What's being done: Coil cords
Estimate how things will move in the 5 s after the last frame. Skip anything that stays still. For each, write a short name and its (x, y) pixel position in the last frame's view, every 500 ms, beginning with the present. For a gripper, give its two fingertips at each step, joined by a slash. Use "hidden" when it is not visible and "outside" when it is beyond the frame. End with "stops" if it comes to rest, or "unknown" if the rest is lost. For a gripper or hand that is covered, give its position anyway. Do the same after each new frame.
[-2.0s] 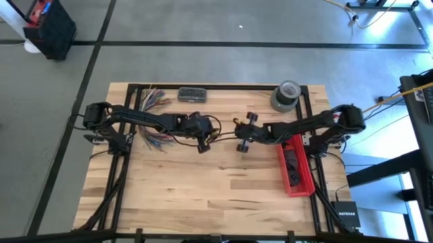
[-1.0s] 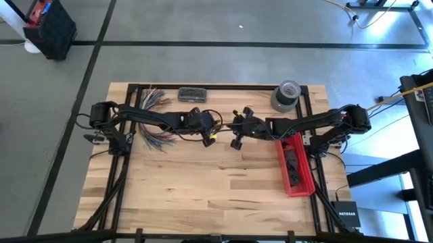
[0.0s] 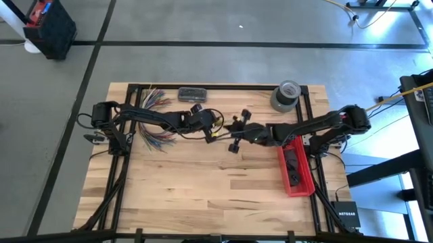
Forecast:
black spool with yellow cord: (219, 122) (220, 125) (221, 123) (222, 123) (221, 126) (222, 127) (222, 129) (222, 130) (222, 130) (213, 131) (214, 134)
robot's left gripper: (214, 122)/(214, 122) (216, 123)/(216, 123) (217, 121)/(217, 121) (220, 122)/(220, 122) (219, 123)/(219, 123) (217, 127)/(217, 127) (217, 128)/(217, 128) (218, 128)/(218, 128) (218, 128)/(218, 128) (211, 128)/(211, 128) (208, 131)/(208, 131)
robot's right gripper: (224, 127)/(224, 127) (233, 124)/(233, 124) (223, 127)/(223, 127) (216, 130)/(216, 130) (224, 136)/(224, 136) (232, 142)/(233, 138) (220, 144)/(221, 138) (214, 147)/(215, 141) (213, 146)/(214, 141) (221, 137)/(221, 136) (229, 134)/(229, 134)

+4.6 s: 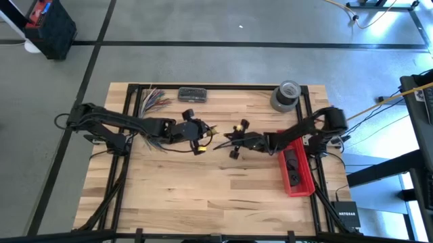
black spool with yellow cord: (211, 132) (214, 134) (223, 131) (225, 129) (225, 126) (227, 127) (227, 130) (229, 132) (232, 133) (233, 134) (235, 138)
robot's left gripper: (208, 129)/(208, 129) (209, 130)/(209, 130) (219, 127)/(219, 127) (222, 126)/(222, 126) (226, 124)/(226, 124) (225, 125)/(225, 125) (224, 129)/(224, 129) (224, 131)/(224, 131) (231, 136)/(231, 136) (231, 139)/(231, 139) (226, 139)/(227, 141)
robot's right gripper: (224, 135)/(224, 134) (229, 135)/(229, 135) (222, 136)/(222, 136) (216, 137)/(216, 136) (216, 132)/(216, 132) (226, 131)/(226, 131) (234, 125)/(234, 124) (247, 128)/(249, 123) (244, 138)/(245, 133) stops

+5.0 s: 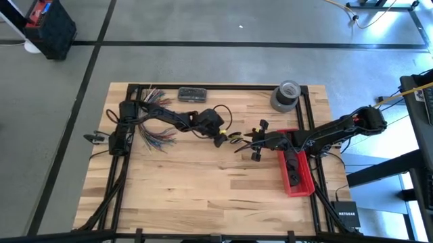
black spool with yellow cord: (235, 138) (235, 138) (235, 138) (235, 138) (235, 137) (237, 125) (228, 120) (227, 121) (226, 122) (224, 124) (223, 130)
robot's left gripper: (226, 139)/(227, 141) (227, 131)/(228, 134) (232, 129)/(232, 133) (232, 131)/(232, 134) (232, 133)/(232, 135) (230, 124)/(230, 124) (221, 118)/(221, 118) (217, 119)/(217, 119) (218, 121)/(218, 121) (217, 123)/(217, 123) (216, 128)/(216, 128)
robot's right gripper: (243, 140)/(244, 135) (243, 140)/(244, 135) (243, 140)/(244, 135) (243, 140)/(245, 136) (243, 140)/(245, 136) (243, 140)/(244, 135) (228, 136)/(230, 128) (217, 135)/(220, 128) (215, 134)/(216, 132) (217, 139)/(217, 139) (244, 135)/(244, 134)

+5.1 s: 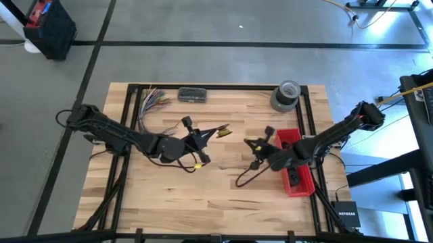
black spool with yellow cord: (223, 131) (222, 119) (220, 118) (218, 117) (214, 117) (207, 117) (200, 117) (206, 121) (208, 120) (212, 124) (215, 124)
robot's left gripper: (215, 129)/(215, 129) (215, 119)/(215, 119) (207, 128)/(207, 128) (210, 129)/(210, 129) (208, 113)/(208, 113) (195, 108)/(195, 108) (195, 116)/(195, 116) (199, 120)/(199, 120) (201, 119)/(201, 119) (205, 124)/(205, 124) (206, 123)/(206, 123)
robot's right gripper: (244, 139)/(244, 139) (225, 166)/(225, 166) (249, 141)/(249, 141) (249, 155)/(249, 155) (229, 173)/(229, 173) (227, 170)/(227, 170) (263, 134)/(263, 134) (259, 153)/(260, 151) (244, 146)/(247, 139) (222, 143)/(224, 136) (221, 140)/(221, 140)

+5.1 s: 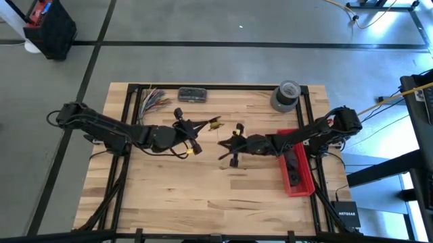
black spool with yellow cord: (215, 124) (216, 122) (214, 128) (218, 114) (209, 122) (209, 116) (208, 113) (200, 128) (201, 135) (207, 132) (209, 130)
robot's left gripper: (207, 122)/(207, 122) (210, 120)/(210, 120) (207, 126)/(207, 126) (210, 115)/(210, 115) (202, 120)/(202, 120) (202, 123)/(202, 123) (201, 111)/(201, 111) (196, 127)/(196, 127) (194, 134)/(194, 134) (200, 130)/(200, 130) (202, 129)/(202, 129)
robot's right gripper: (218, 144)/(219, 143) (215, 158)/(215, 157) (252, 137)/(253, 137) (226, 165)/(226, 165) (241, 142)/(241, 142) (251, 149)/(251, 148) (232, 161)/(232, 160) (261, 144)/(262, 143) (250, 153)/(253, 145) (216, 153)/(217, 145) (200, 152)/(201, 144)

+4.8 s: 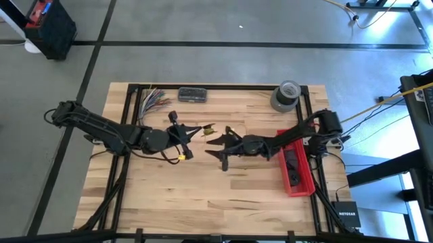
black spool with yellow cord: (208, 130) (209, 130) (209, 129) (208, 130) (207, 127) (206, 123) (206, 136) (210, 121) (201, 127) (201, 131) (204, 135)
robot's left gripper: (201, 128)/(201, 128) (202, 129)/(202, 129) (202, 127)/(202, 127) (197, 125)/(197, 125) (202, 128)/(202, 128) (199, 121)/(199, 121) (198, 132)/(198, 132) (202, 120)/(202, 120) (193, 125)/(193, 125) (191, 130)/(191, 130) (198, 132)/(198, 132)
robot's right gripper: (205, 151)/(207, 143) (200, 151)/(200, 148) (196, 160)/(196, 160) (221, 150)/(221, 150) (225, 159)/(225, 159) (218, 164)/(218, 164) (244, 153)/(244, 153) (221, 169)/(221, 168) (253, 149)/(253, 148) (264, 153)/(266, 148) (228, 151)/(230, 144)

